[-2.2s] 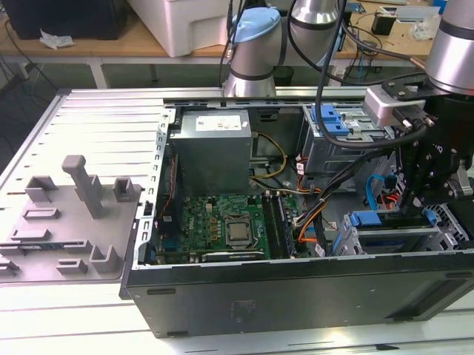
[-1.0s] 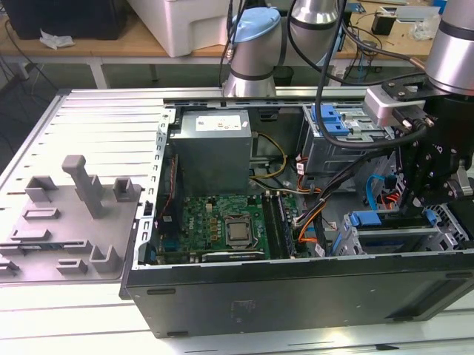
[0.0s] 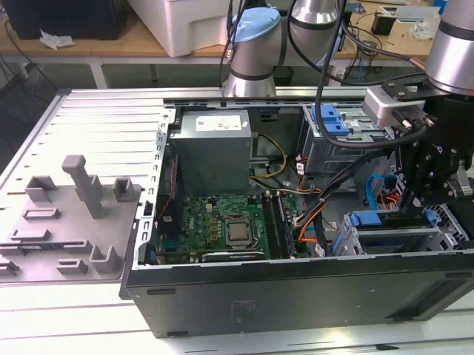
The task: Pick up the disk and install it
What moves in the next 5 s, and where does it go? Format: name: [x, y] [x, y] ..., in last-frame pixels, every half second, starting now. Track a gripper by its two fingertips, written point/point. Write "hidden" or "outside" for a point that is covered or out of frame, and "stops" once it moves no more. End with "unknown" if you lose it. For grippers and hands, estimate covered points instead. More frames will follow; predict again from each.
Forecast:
gripper: [408, 207]/[411, 211] [408, 207]/[411, 211] [408, 208]/[411, 212] [408, 208]/[410, 212] [408, 208]/[410, 212] [408, 208]/[410, 212] [404, 203]/[414, 217] [407, 199]/[417, 214] [409, 195]/[420, 210] [413, 189]/[425, 204] [417, 184]/[429, 199]

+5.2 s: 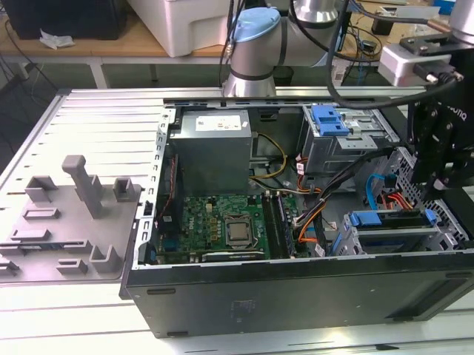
gripper: [419, 181]/[431, 196] [422, 176]/[435, 191] [426, 171]/[439, 186] [426, 170]/[439, 185] [426, 170]/[439, 185] [426, 170]/[439, 185] [420, 165]/[432, 179] [413, 158]/[425, 171] [411, 161]/[422, 174] [408, 162]/[418, 175] [404, 163]/[414, 175]

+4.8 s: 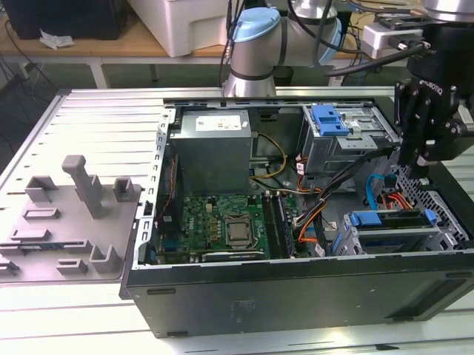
gripper: [406, 163]/[416, 175] [402, 164]/[412, 176] [399, 164]/[408, 176] [395, 164]/[404, 176] [392, 166]/[400, 178] [386, 163]/[394, 173] [385, 163]/[394, 173] [386, 168]/[395, 177] [386, 171]/[396, 180] stops

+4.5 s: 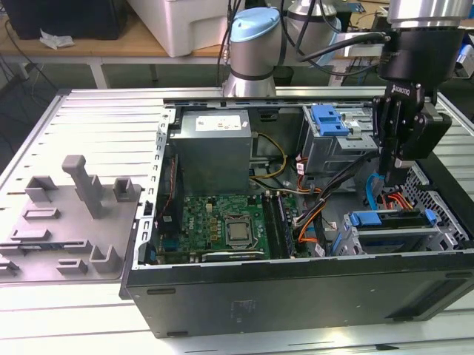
gripper: [387, 173]/[396, 182] [386, 174]/[396, 182] [388, 175]/[398, 184] [388, 176]/[397, 185] [387, 177]/[396, 185] [389, 179]/[391, 181] [388, 179]/[390, 181] [389, 182]/[391, 184] [392, 187]/[394, 189] [396, 191]/[398, 194] [397, 192]/[399, 194]

